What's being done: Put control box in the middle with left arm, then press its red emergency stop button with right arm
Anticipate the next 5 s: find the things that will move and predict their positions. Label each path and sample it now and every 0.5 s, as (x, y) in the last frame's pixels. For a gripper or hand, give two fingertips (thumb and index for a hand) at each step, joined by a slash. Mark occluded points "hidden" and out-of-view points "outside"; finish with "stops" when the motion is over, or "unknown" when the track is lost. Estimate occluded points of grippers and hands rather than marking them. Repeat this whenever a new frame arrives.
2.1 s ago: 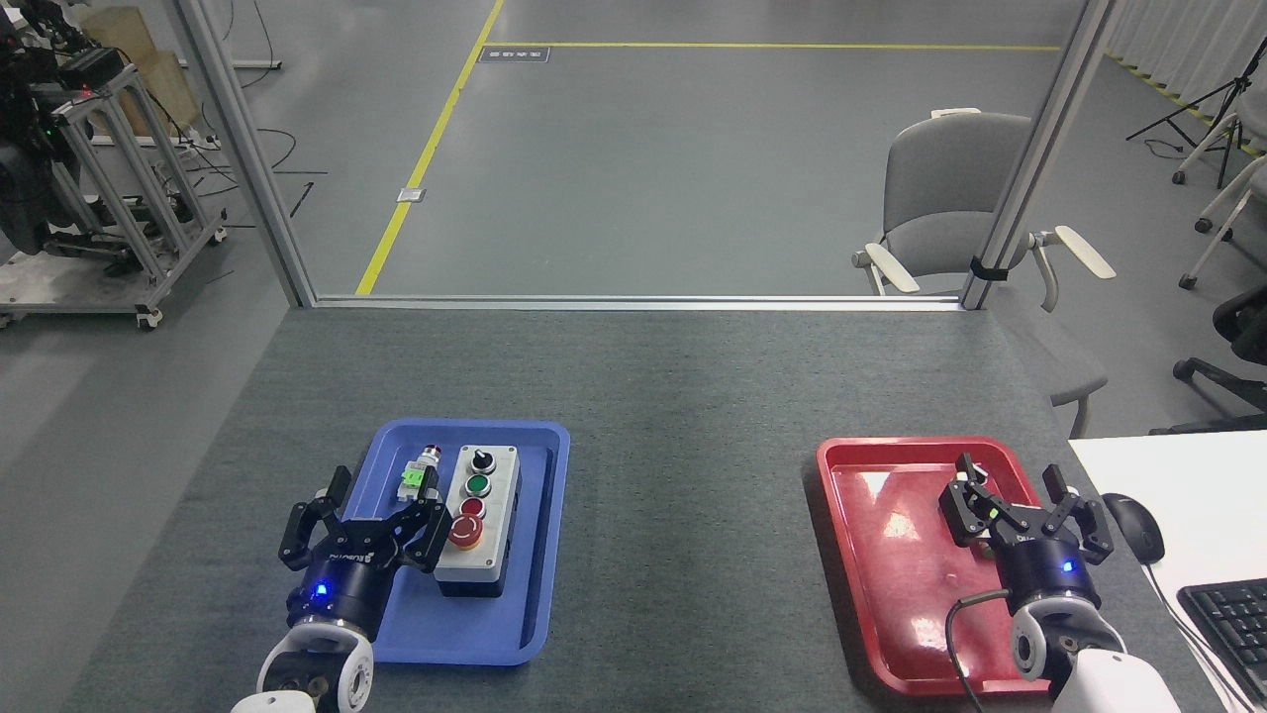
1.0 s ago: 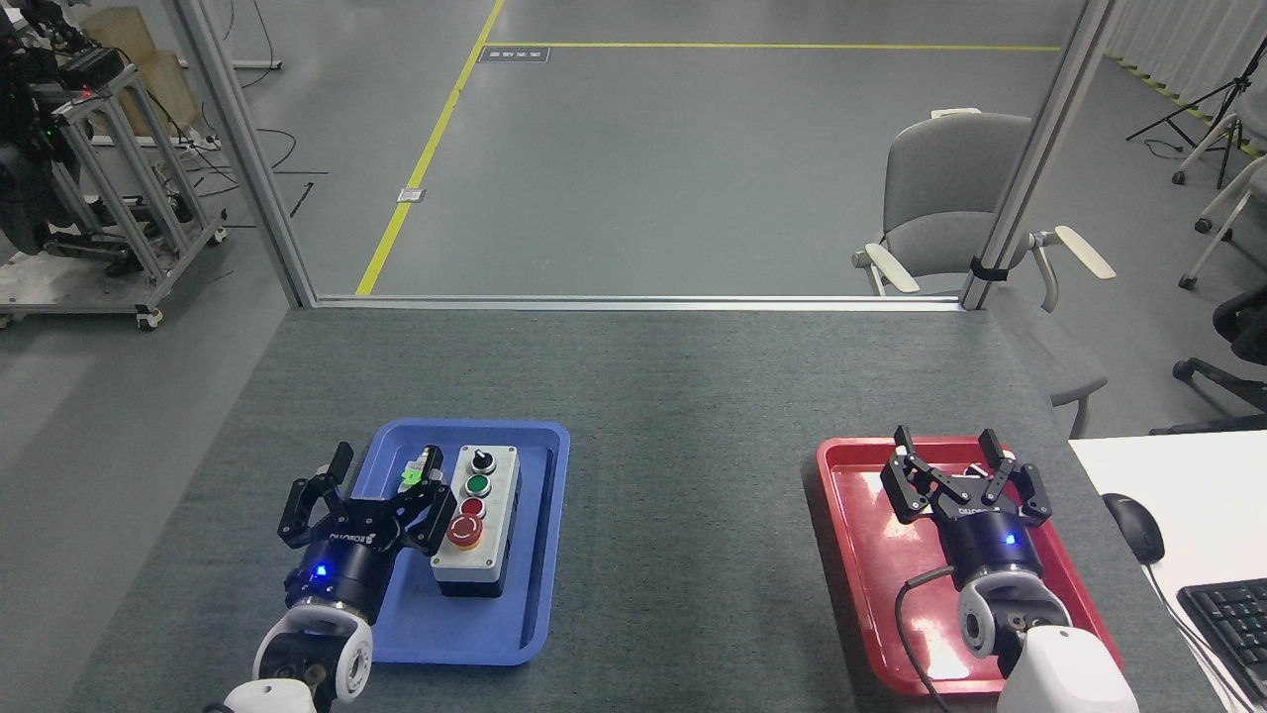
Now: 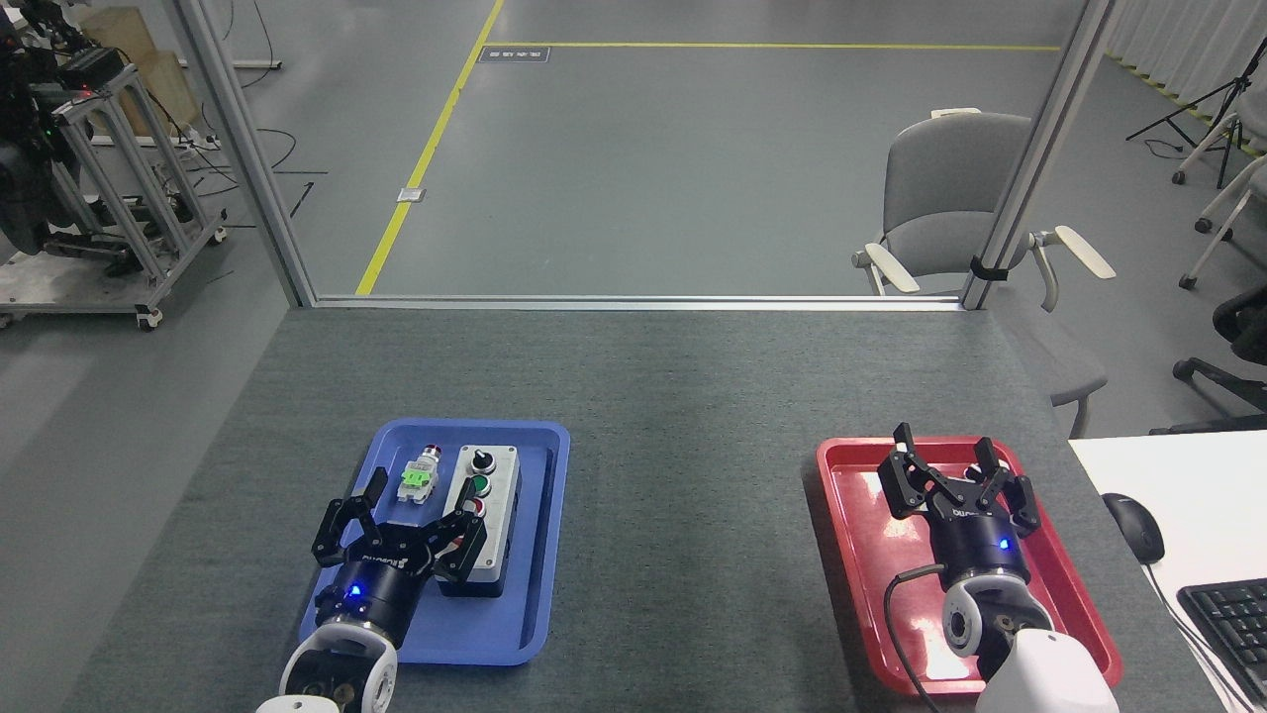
grey control box with buttons: (477, 519) (477, 519) (477, 519) (477, 519) (477, 519) (477, 519) (477, 519) (477, 519) (474, 516) (484, 490) (533, 471)
left robot hand: (469, 485)/(380, 473) (473, 495)/(385, 484) (483, 509)/(396, 498) (496, 537)/(411, 532) (496, 541)/(409, 537) (501, 547)/(414, 543) (508, 555)/(422, 553) (509, 553)/(425, 553) (504, 543)/(426, 549) (513, 520)/(434, 529) (561, 504)/(484, 507)
robot's left gripper: (384, 470)/(463, 478) (388, 482)/(467, 489) (391, 496)/(469, 502) (419, 530)/(496, 534) (407, 537)/(485, 538) (415, 541)/(492, 542) (424, 552)/(500, 552) (428, 554)/(503, 554) (455, 536)/(474, 535) (468, 501)/(468, 501) (529, 488)/(529, 488)

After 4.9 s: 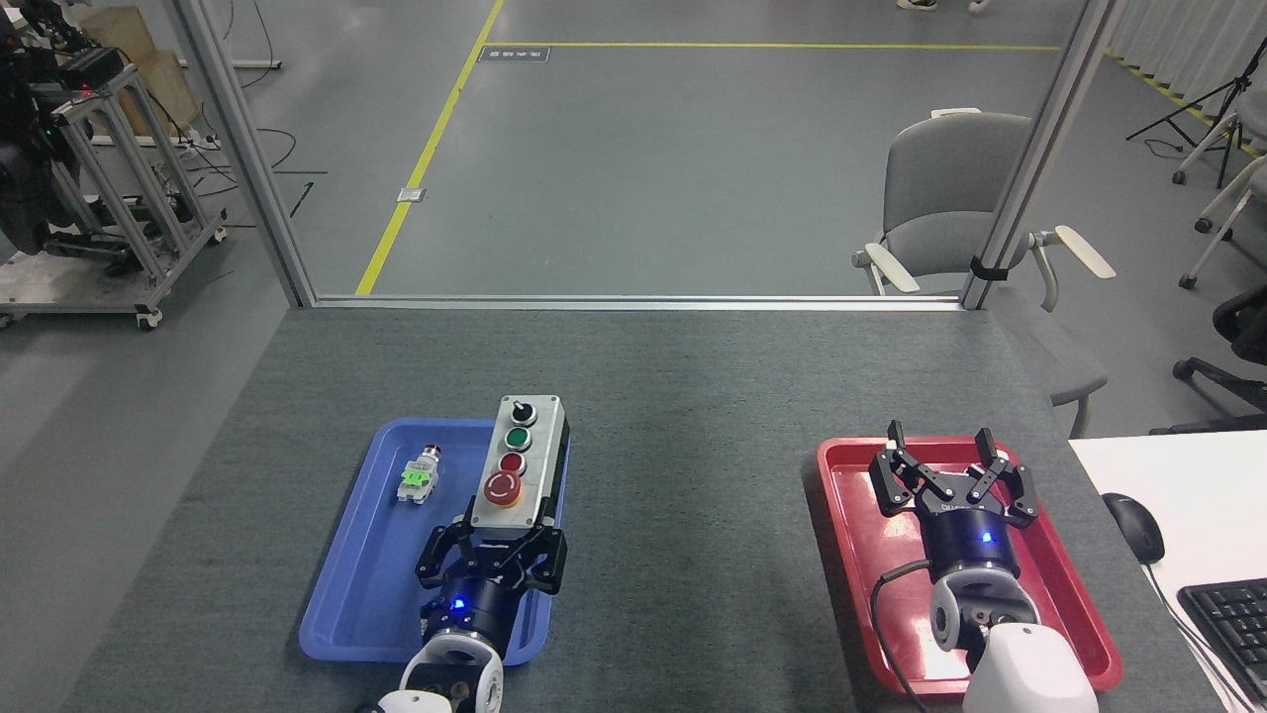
grey control box with buttons: (521, 471) (609, 469) (631, 481) (656, 514) (665, 527) (652, 531) (669, 541) stops
left robot hand: (548, 503)/(471, 507) (637, 507)/(558, 505) (659, 517)/(582, 516) (684, 551)/(606, 545) (692, 565)/(615, 559) (682, 567)/(604, 564) (695, 562)/(610, 545) (637, 525)/(551, 503) (517, 489)/(429, 477) (481, 487)/(394, 477) (466, 481)/(379, 471)
right robot hand: (895, 424)/(984, 432) (895, 424)/(984, 432) (898, 411)/(989, 419) (903, 406)/(992, 414) (903, 410)/(992, 416) (901, 412)/(992, 418) (902, 407)/(984, 413) (875, 401)/(918, 403) (761, 438)/(766, 434) (671, 498)/(673, 492) (665, 527)/(666, 521)
robot's left gripper: (513, 491)/(513, 491) (599, 490)/(599, 490) (623, 497)/(623, 497) (645, 534)/(645, 534) (655, 546)/(655, 546) (616, 551)/(670, 556) (626, 544)/(701, 557) (557, 492)/(636, 505) (411, 467)/(491, 477) (394, 474)/(474, 481) (387, 468)/(468, 475)
robot's right gripper: (975, 427)/(895, 422) (975, 427)/(895, 422) (979, 413)/(898, 408) (983, 410)/(901, 406) (984, 411)/(902, 408) (983, 412)/(901, 409) (983, 412)/(902, 409) (897, 383)/(897, 383) (735, 446)/(735, 446) (663, 497)/(663, 497) (656, 528)/(656, 528)

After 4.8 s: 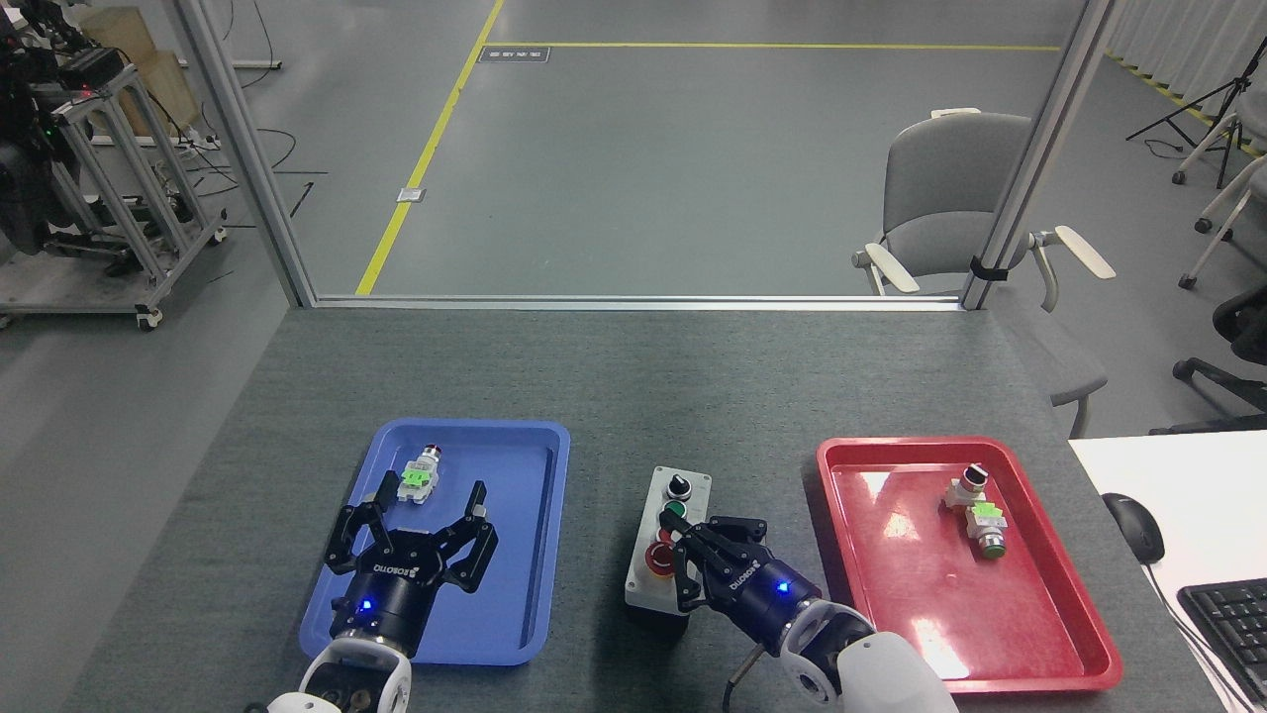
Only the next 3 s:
left robot hand: (479, 485)/(392, 475) (451, 475)/(364, 465) (427, 482)/(338, 472) stops
right robot hand: (667, 521)/(669, 515) (661, 534)/(662, 528) (655, 540)/(655, 533) (705, 471)/(732, 462) (838, 418)/(900, 416) (944, 424)/(1023, 431) (960, 438)/(1039, 448)
robot's left gripper: (390, 472)/(471, 479) (374, 446)/(455, 454) (331, 472)/(412, 479) (339, 470)/(419, 477) stops
robot's right gripper: (661, 516)/(661, 516) (652, 535)/(652, 535) (646, 547)/(646, 547) (723, 460)/(664, 492) (938, 383)/(869, 388) (1029, 431)/(957, 422) unknown

